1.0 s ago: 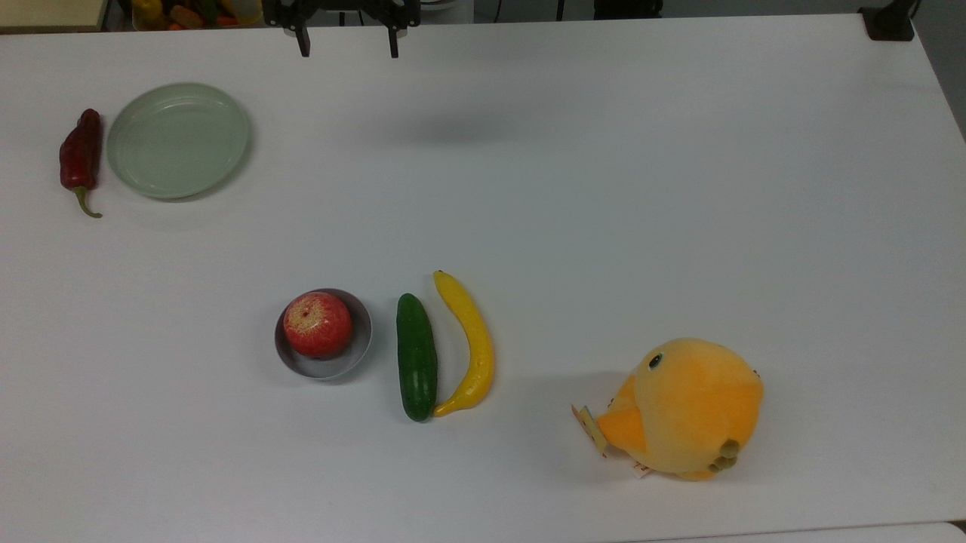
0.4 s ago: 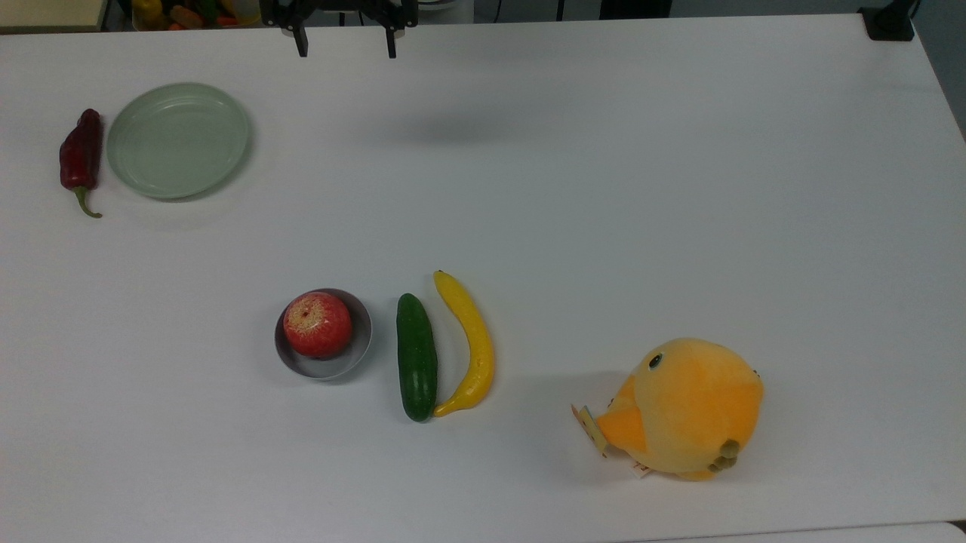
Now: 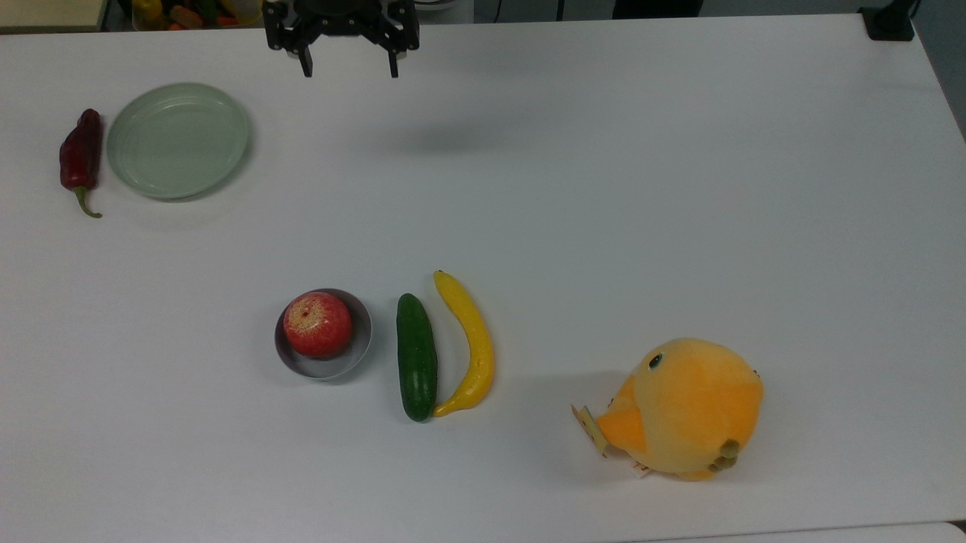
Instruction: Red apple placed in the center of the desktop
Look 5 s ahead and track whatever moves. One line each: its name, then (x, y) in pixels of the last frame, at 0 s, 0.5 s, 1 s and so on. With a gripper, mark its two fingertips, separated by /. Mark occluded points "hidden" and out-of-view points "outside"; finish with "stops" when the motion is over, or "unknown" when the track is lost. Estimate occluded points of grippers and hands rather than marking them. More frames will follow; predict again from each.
red apple: (317, 326) (317, 326) (317, 326) (317, 326) (318, 326) (321, 327) (310, 310) (298, 195) (336, 102) (365, 127) (387, 146)
gripper: (313, 72)/(391, 73) (292, 163)/(371, 165) (262, 256)/(337, 262) (274, 296)/(345, 302) (283, 315)/(353, 321) (293, 324)/(347, 328) (275, 318)/(333, 323) (260, 189)/(323, 193) (308, 102)/(365, 100) (340, 128)/(389, 125) (363, 155)/(410, 151)

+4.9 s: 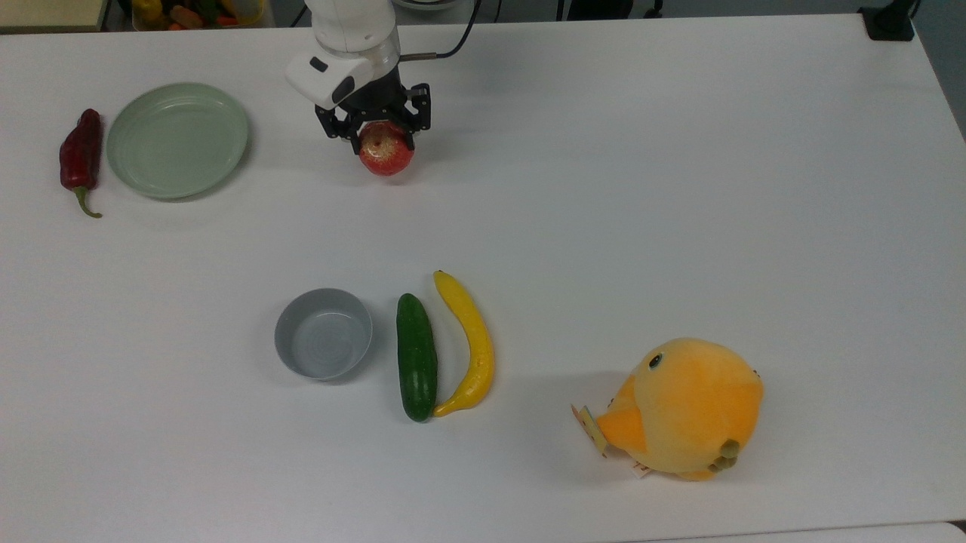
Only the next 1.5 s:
gripper: (361, 150)/(409, 146) (355, 156)/(417, 151) (342, 136)/(410, 136) (316, 60)/(395, 67)

